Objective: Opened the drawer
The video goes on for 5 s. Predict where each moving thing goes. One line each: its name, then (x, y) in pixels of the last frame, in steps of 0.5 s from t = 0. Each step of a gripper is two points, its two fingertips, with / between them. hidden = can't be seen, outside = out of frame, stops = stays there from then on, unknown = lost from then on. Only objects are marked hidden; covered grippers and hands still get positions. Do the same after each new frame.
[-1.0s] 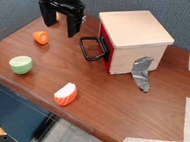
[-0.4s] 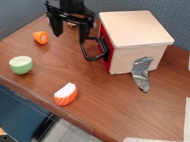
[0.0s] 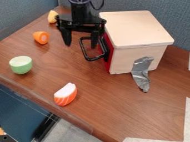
red-fronted wooden drawer: (124, 46) (124, 46) (124, 46) (124, 46) (124, 46) (124, 46) (122, 46) (119, 46) (114, 46) (107, 47) (99, 47)
black robot gripper: (68, 45)/(94, 48) (72, 48)/(95, 49) (72, 47)/(94, 47) (74, 50)/(94, 48) (77, 51)/(90, 50) (80, 52)/(87, 52) (78, 52)/(84, 52) (75, 53)/(80, 52) (69, 53)/(75, 53) (61, 53)/(67, 53) (53, 53)/(59, 53)

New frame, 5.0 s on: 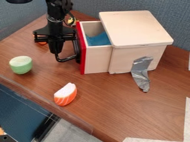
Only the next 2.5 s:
red-fronted wooden drawer: (99, 47) (94, 47) (90, 48) (89, 48) (86, 48) (83, 48)
black robot gripper: (53, 53)/(59, 53) (47, 54)/(53, 53) (42, 53)/(49, 53) (40, 52)/(48, 52) (32, 46)/(48, 45) (25, 40)/(48, 38)

